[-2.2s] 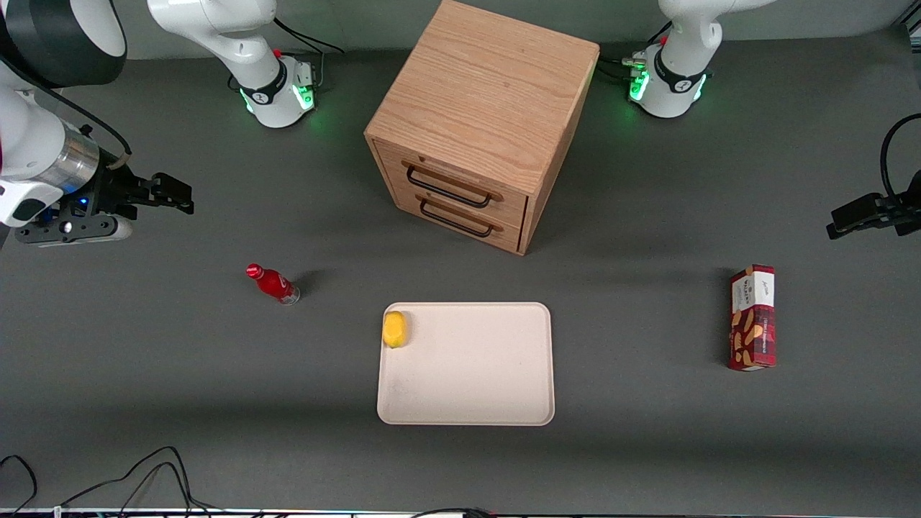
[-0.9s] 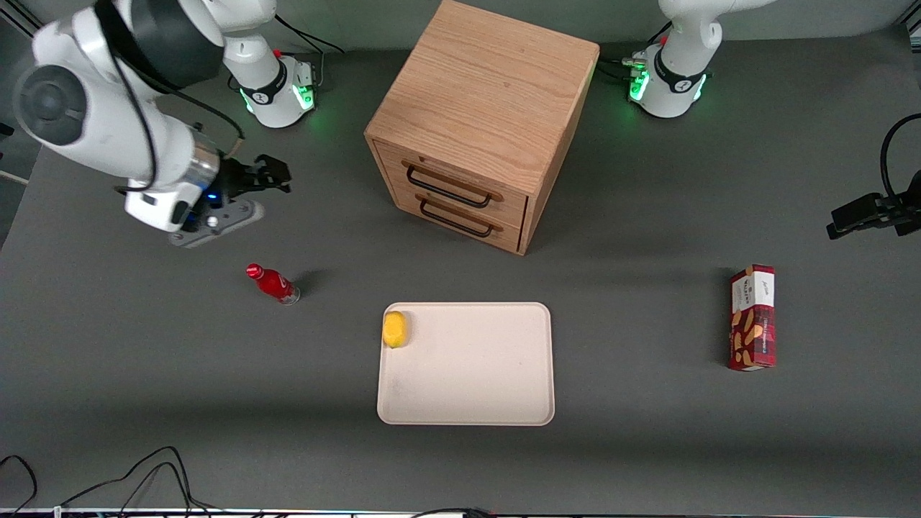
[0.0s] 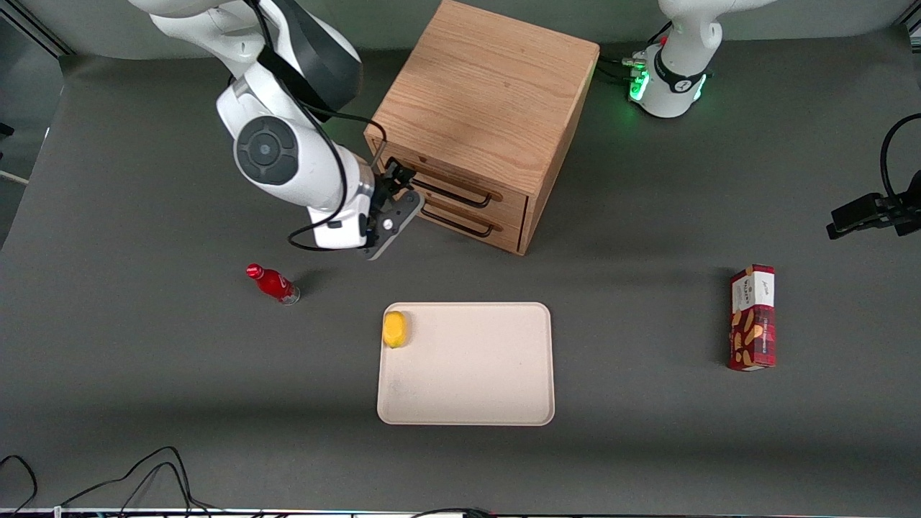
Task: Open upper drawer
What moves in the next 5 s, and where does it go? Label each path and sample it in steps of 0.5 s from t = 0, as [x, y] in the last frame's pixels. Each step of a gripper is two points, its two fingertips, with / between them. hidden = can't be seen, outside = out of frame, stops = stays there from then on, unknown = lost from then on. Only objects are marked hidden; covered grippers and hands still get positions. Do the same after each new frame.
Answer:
wooden upper drawer with black handle: [472, 128] [472, 128] [472, 128] [472, 128] [472, 128] [472, 128] [471, 129] [467, 136] [463, 146] [461, 151] [458, 159]
gripper: [377, 225]/[409, 188] [420, 216]/[446, 176] [430, 221]/[452, 179] [429, 225]/[451, 184] [429, 227]/[450, 187] [428, 230]/[450, 191] [428, 233]/[450, 193] [422, 241]/[445, 203] [418, 249]/[441, 211] [415, 256]/[438, 218] [405, 266]/[430, 228]

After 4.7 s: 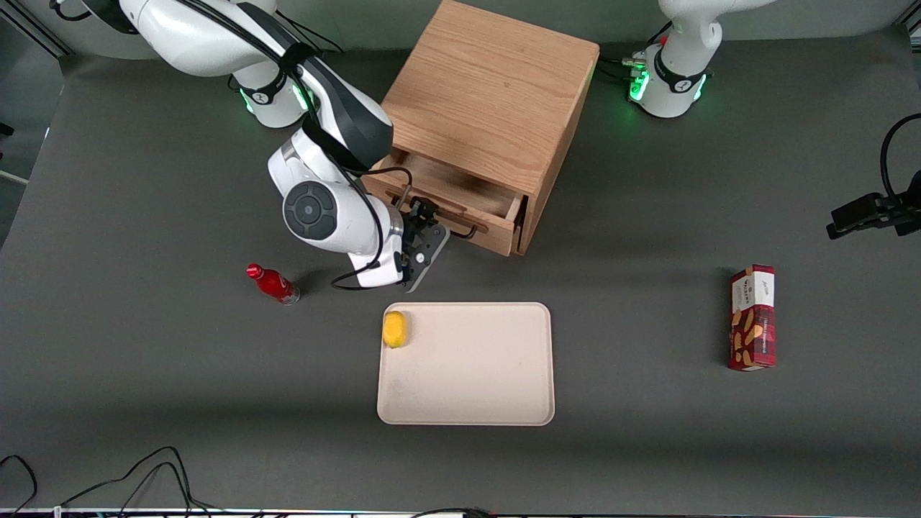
wooden upper drawer with black handle: [460, 154] [457, 162] [451, 174] [449, 179] [446, 185] [443, 191] [441, 198] [436, 208] [432, 215] [429, 223] [426, 229]
gripper: [410, 260]/[435, 222] [405, 268]/[429, 230] [393, 281]/[419, 244] [391, 289]/[417, 252] [386, 296]/[413, 259] [383, 302]/[411, 265] [382, 311]/[410, 273] [375, 322]/[403, 285] [369, 329]/[398, 292] [361, 336]/[391, 299] [356, 340]/[386, 303]

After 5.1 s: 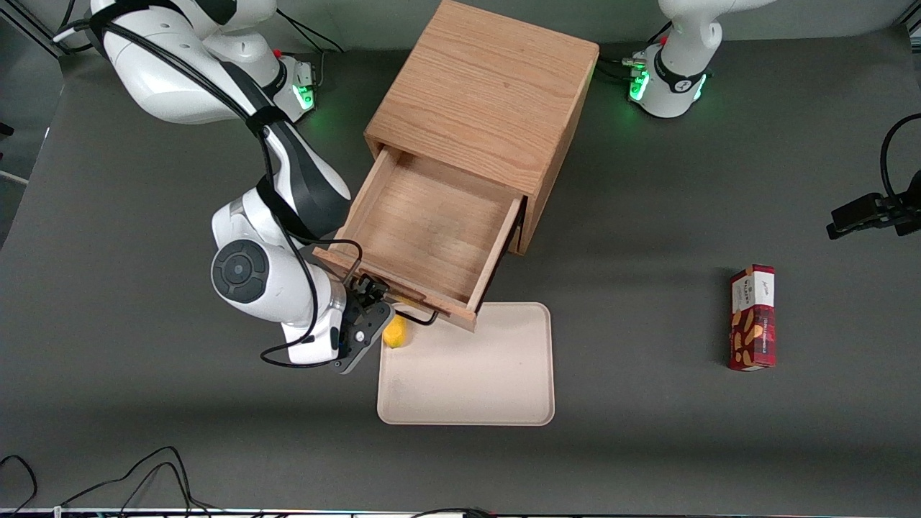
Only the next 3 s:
gripper: [355, 342]/[385, 304] [347, 347]/[378, 309] [342, 345]/[374, 307] [330, 328]/[365, 286] [243, 274]/[290, 238] [149, 231]/[201, 217] [121, 218]/[173, 212]

